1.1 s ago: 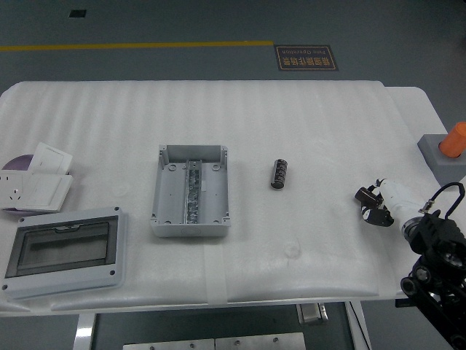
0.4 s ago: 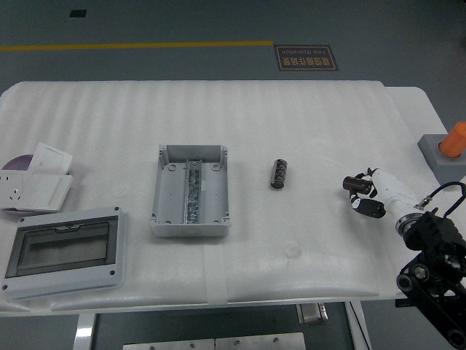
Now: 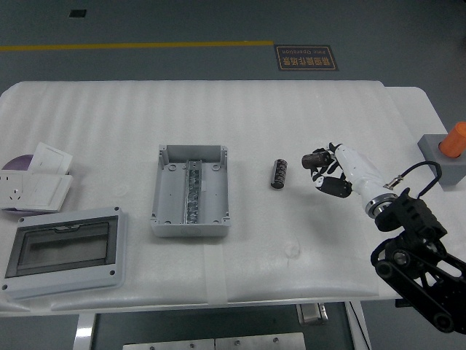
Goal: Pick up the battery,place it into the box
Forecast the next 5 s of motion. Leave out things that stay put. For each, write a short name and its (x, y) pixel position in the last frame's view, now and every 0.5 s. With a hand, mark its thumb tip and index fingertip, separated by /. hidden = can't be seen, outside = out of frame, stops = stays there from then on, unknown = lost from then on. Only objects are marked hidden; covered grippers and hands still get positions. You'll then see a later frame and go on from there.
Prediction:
short black cylindrical battery: (316, 160) (224, 145) (192, 182) (175, 202) (171, 206) stops
long dark cylindrical battery: (279, 174) (279, 174) (279, 174) (279, 174) (278, 174) (277, 175) (278, 174) (279, 174) (279, 174) (278, 173) (252, 163)
white five-fingered robot hand: (313, 168)/(317, 151) (222, 155)/(222, 135) (194, 192)/(188, 171) (209, 173)/(205, 142) (263, 173)/(262, 143) (275, 187)/(278, 157) (266, 194)/(277, 153) (262, 189)/(275, 149) (267, 193)/(277, 155) (272, 187)/(279, 156) (244, 180)/(253, 146)

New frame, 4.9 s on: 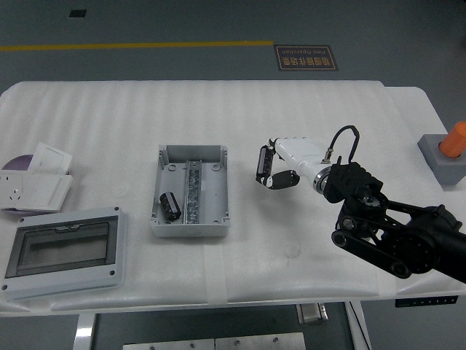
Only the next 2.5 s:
long dark cylindrical battery: (265, 163) (211, 169) (208, 184) (221, 199) stops
white five-fingered robot hand: (258, 179)/(267, 146) (202, 186)/(209, 150) (195, 197)/(199, 162) (204, 188)/(210, 149) (257, 147)/(273, 110) (298, 131)/(319, 98)

